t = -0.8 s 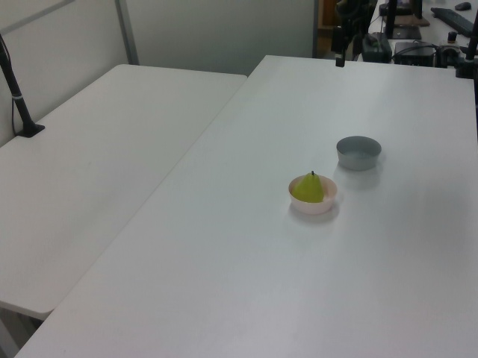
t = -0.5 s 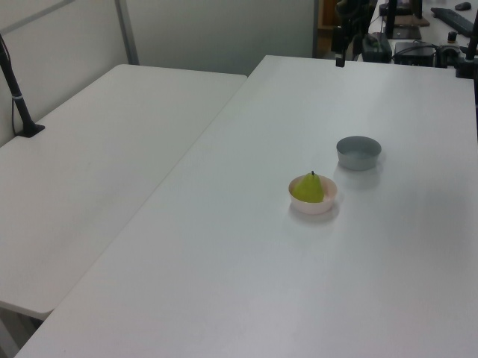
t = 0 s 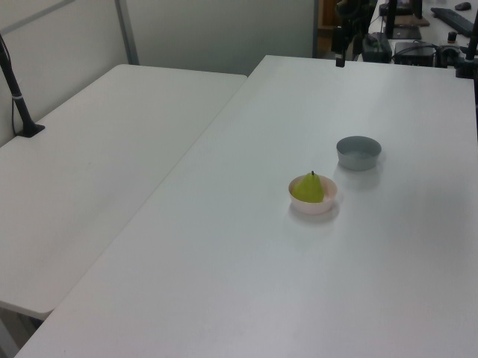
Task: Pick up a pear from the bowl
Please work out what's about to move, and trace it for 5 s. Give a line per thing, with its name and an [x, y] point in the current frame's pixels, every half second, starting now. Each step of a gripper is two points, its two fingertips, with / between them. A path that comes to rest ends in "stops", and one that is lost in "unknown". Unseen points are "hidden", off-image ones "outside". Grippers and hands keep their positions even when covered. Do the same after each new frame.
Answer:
green pear: [308, 190] [308, 190] [308, 190] [308, 190] [308, 190] [309, 182] [312, 143] [319, 114] [318, 122] [316, 130] [314, 133]
gripper: [356, 54]/[341, 67] [343, 67]/[330, 81] [318, 119]/[314, 139] [304, 159]/[301, 183] [308, 180]/[309, 202] [307, 183]/[309, 200] [312, 137]/[312, 151] [325, 103]/[322, 115] [321, 123]/[318, 135] [321, 121]/[315, 138] [327, 81]/[315, 96]

